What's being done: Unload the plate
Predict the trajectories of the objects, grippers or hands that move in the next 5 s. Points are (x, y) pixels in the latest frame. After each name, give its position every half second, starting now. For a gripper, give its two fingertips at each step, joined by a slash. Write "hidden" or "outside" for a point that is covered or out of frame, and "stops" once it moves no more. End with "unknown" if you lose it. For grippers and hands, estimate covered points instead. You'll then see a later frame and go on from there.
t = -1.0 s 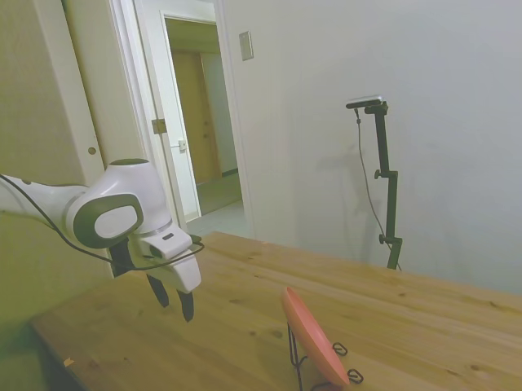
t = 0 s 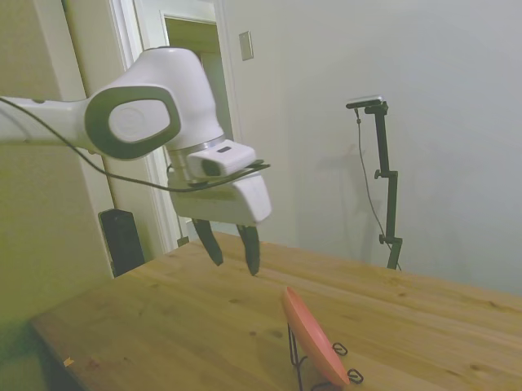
pink plate: (315, 337) (315, 337) (315, 337) (315, 337) (315, 337) (315, 337) (315, 337) (316, 336) (319, 333) (323, 329) (326, 295)
gripper: (251, 271)/(219, 262) (256, 274)/(215, 262) (312, 287)/(264, 271) (316, 302)/(271, 282) (306, 311)/(264, 289) (307, 314)/(266, 293) (306, 321)/(264, 298) (300, 322)/(275, 308) (295, 312)/(288, 309) (301, 298)/(300, 297) (303, 243)/(303, 243)

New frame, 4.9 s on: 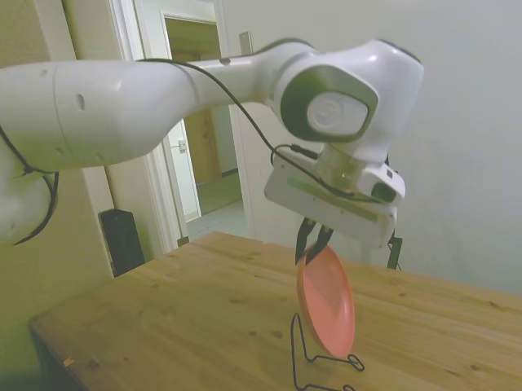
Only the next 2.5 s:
pink plate: (326, 301) (323, 267) (327, 263) (339, 291) (345, 301) (352, 310)
gripper: (304, 260)/(304, 260) (301, 204)/(301, 204) (313, 232)/(313, 232) (329, 271)/(329, 271) (334, 276)/(334, 276) (339, 276)/(338, 275)

